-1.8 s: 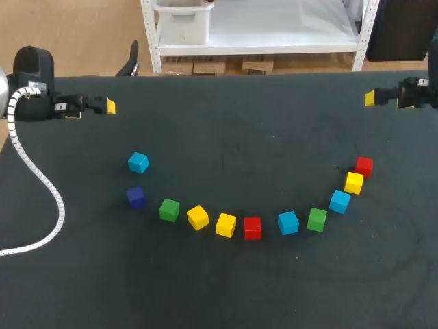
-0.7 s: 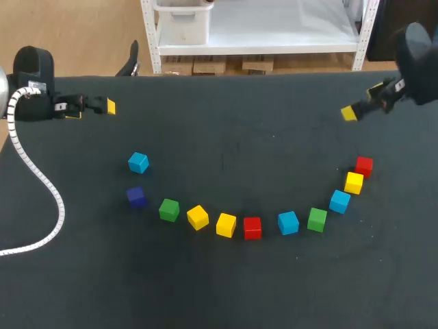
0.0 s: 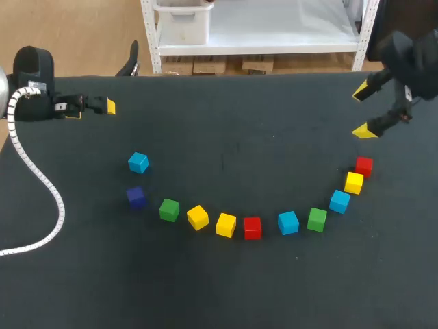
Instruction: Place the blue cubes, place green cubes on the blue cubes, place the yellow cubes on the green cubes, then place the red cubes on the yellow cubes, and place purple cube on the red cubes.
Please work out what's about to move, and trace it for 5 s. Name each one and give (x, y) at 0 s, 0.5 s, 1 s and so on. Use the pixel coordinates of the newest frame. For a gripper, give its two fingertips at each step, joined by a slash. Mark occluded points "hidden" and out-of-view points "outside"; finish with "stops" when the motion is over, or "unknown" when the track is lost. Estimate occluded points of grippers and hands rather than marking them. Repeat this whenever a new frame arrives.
light blue cube: (288, 223) (288, 223) (288, 223) (288, 223) (288, 223) (286, 218) (283, 211) (281, 204) (260, 170) (247, 158) (244, 157)
robot's right gripper: (357, 133)/(357, 99) (343, 150)/(323, 117) (319, 179)/(298, 149) (314, 211)/(298, 175) (306, 231)/(292, 192) (302, 239)/(287, 202) (295, 230)/(287, 212) (285, 210)/(282, 198) (264, 176)/(263, 164) (249, 162)/(249, 151) (247, 164)/(247, 154)

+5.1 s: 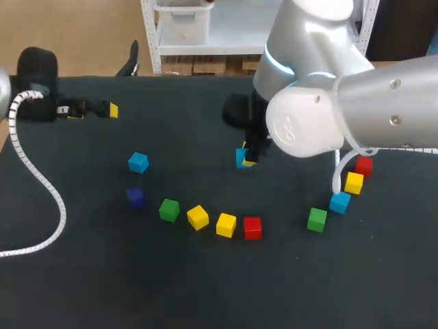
robot's left gripper: (83, 113)/(114, 113) (71, 104)/(94, 122) (69, 106)/(74, 137) (73, 105)/(73, 133) stops

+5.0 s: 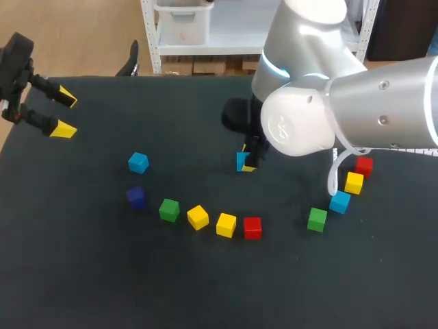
light blue cube: (339, 202) (339, 202) (339, 202) (339, 202) (339, 202) (339, 202) (339, 202) (336, 196) (309, 182) (284, 171) (271, 165)
robot's right gripper: (247, 169)/(247, 156) (247, 172)/(247, 143) (293, 164)/(277, 136) (335, 182)/(305, 157) (366, 198)/(324, 179) (364, 200)/(322, 184) (359, 204)/(325, 192) (343, 202)/(329, 197) (317, 183)/(307, 174) (287, 173)/(285, 164) (269, 167)/(270, 158)

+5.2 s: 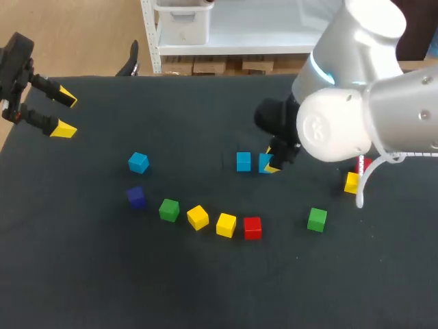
robot's right gripper: (269, 170)/(270, 159) (271, 167)/(271, 157) (267, 167)/(267, 156) (265, 167)/(264, 157) (266, 167)/(266, 157) (267, 168)/(266, 158) (266, 168)/(266, 158) (268, 177)/(265, 148) (286, 160)/(285, 131) (343, 164)/(343, 135) (377, 173)/(374, 141)

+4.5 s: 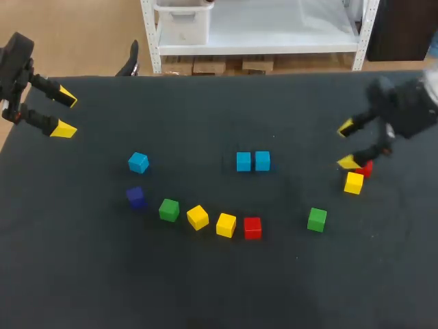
light blue cube: (138, 162) (138, 162) (138, 162) (138, 162) (138, 162) (138, 162) (138, 162) (140, 162) (157, 161) (174, 160) (190, 158)
robot's left gripper: (74, 104)/(73, 132) (74, 104)/(73, 132) (98, 113)/(86, 147) (127, 132)/(106, 164) (141, 140)/(117, 169) (151, 145)/(126, 172) (150, 147)/(126, 172) (144, 155)/(133, 167) (149, 141)/(145, 150) (174, 144)/(173, 154) (188, 153)/(186, 163)
robot's right gripper: (343, 164)/(343, 135) (377, 173)/(374, 141) stops

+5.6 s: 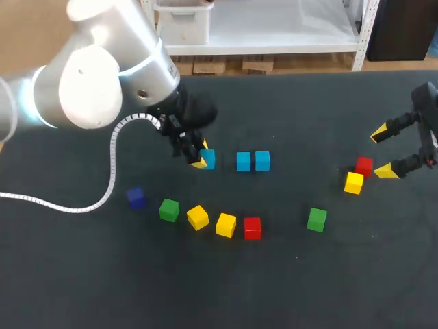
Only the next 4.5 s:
light blue cube: (207, 159) (214, 160) (219, 161) (222, 161) stops
robot's left gripper: (205, 154)/(203, 164) (211, 155)/(209, 165) (215, 155)/(214, 165) (221, 157)/(220, 167) (220, 156)/(219, 166) (219, 157)/(218, 167) (221, 158)/(221, 167) (221, 158)/(220, 167) (222, 154)/(220, 172) (214, 135)/(214, 163)

